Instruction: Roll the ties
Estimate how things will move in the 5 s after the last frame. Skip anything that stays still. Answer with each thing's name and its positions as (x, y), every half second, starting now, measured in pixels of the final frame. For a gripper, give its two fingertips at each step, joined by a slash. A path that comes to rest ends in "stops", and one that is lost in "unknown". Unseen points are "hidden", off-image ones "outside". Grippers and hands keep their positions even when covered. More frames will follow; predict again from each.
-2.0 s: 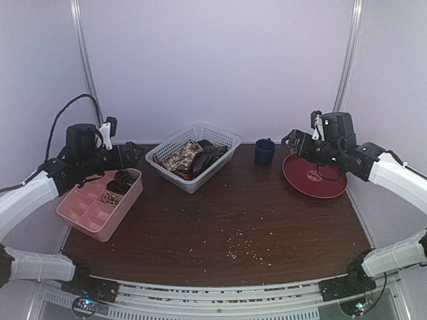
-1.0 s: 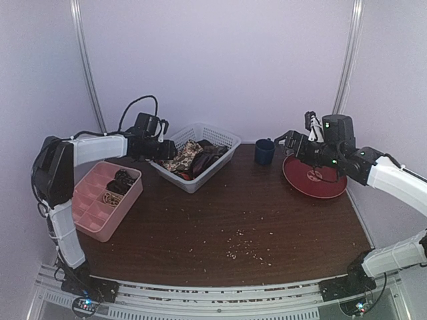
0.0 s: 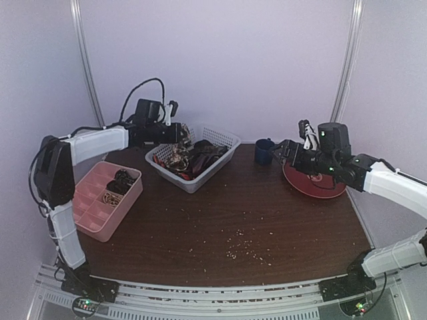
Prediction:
floral patterned tie: (181, 152) (185, 145) (188, 139) (189, 139) (192, 131) (209, 158) (233, 211) (250, 216) (256, 224) stops
left gripper: (186, 134)/(185, 131) (186, 123)/(185, 120) (185, 115)/(184, 112) (178, 118)/(177, 115) (156, 120)/(154, 116) (151, 147)/(150, 144) (166, 194)/(164, 191) (168, 208)/(166, 206) (178, 212)/(176, 209) (185, 215)/(183, 212) (192, 219)/(190, 216)
right gripper: (269, 151)/(280, 163) (233, 153)/(244, 167) (202, 151)/(213, 165) (196, 133)/(204, 135) (197, 100)/(202, 96) (222, 120)/(227, 111) (265, 185)/(268, 169) (291, 195)/(295, 181) (308, 216)/(313, 203) (298, 215)/(303, 206) (289, 215)/(293, 209)

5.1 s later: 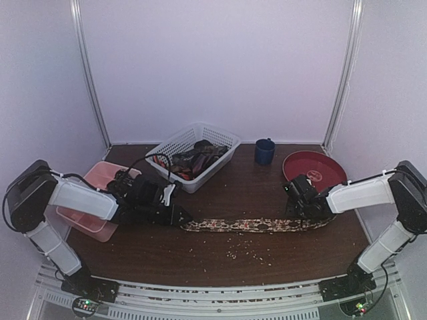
floral patterned tie: (259, 225) (263, 225) (268, 225) (271, 226) (272, 226) (266, 226) (262, 227) (261, 227) (262, 227) stops
left gripper: (193, 219)/(191, 217) (188, 219)/(186, 216) (183, 219)/(181, 216) (180, 219)/(178, 217) (180, 221)/(179, 218) (167, 222)/(166, 219) (160, 226)/(159, 223) (153, 223)/(151, 220) (156, 221)/(154, 219) (165, 221)/(163, 219) (170, 223)/(168, 220)
right gripper: (287, 215)/(291, 210) (305, 212)/(309, 206) (325, 207)/(328, 201) (325, 206)/(326, 200) (300, 208)/(299, 202) (261, 215)/(261, 210) (232, 218)/(232, 214) (192, 223)/(192, 219) (173, 226)/(174, 222) (167, 228)/(168, 224) (169, 227)/(171, 224)

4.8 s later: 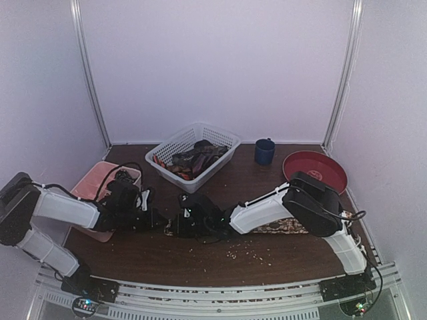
right gripper: (167, 229)/(169, 225) (172, 225)/(173, 221) (169, 225)/(170, 221) (171, 226)/(172, 222) (170, 225)/(172, 222) (170, 225)/(172, 221) (173, 225)/(174, 221) (176, 225)/(177, 221) (179, 225)/(180, 221) (183, 225)/(184, 221) (182, 223)/(183, 219)

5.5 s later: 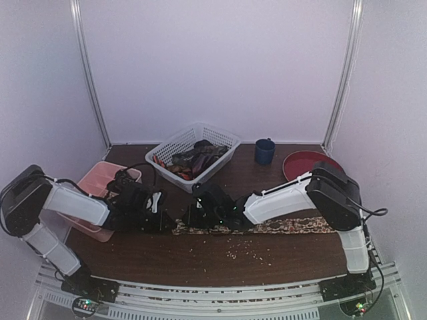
left gripper: (177, 227)/(176, 224) (170, 225)/(169, 223) (175, 228)/(174, 225) (177, 228)/(176, 225) (178, 229)/(177, 225) (180, 228)/(179, 225) (184, 226)/(182, 223) (187, 224)/(186, 221) (191, 223)/(190, 220) (197, 222)/(195, 220) (201, 220)/(199, 218)
right gripper: (181, 221)/(182, 217) (184, 226)/(185, 222) (185, 227)/(186, 223) (188, 225)/(188, 221) (190, 224)/(191, 220) (190, 226)/(191, 222) (190, 227)/(191, 223) (193, 226)/(194, 222) (198, 226)/(198, 222) (203, 224)/(201, 218) (206, 224)/(203, 217)

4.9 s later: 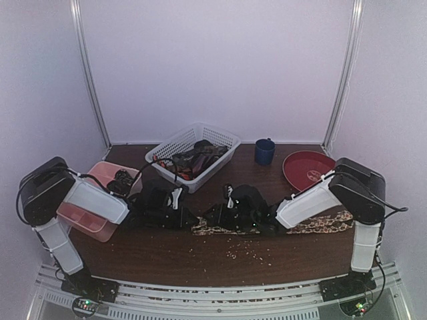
left gripper: (200, 222)/(199, 219) (202, 218)/(201, 215) (199, 220)/(202, 217) (198, 225)/(202, 222) (197, 231)/(203, 226) (198, 230)/(203, 226) (199, 230)/(204, 225) (197, 225)/(202, 221) (188, 218)/(199, 210) (183, 224)/(200, 211) (184, 232)/(201, 219)

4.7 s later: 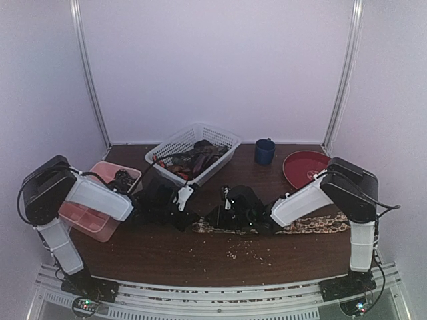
left gripper: (184, 231)/(201, 218) (184, 232)/(200, 219) (184, 233)/(198, 220) (188, 231)/(198, 222) (193, 230)/(198, 225) (193, 231)/(197, 225) (194, 229)/(197, 223) (193, 227)/(196, 222) (192, 227)/(194, 222) (190, 228)/(192, 223) (194, 230)/(196, 225)

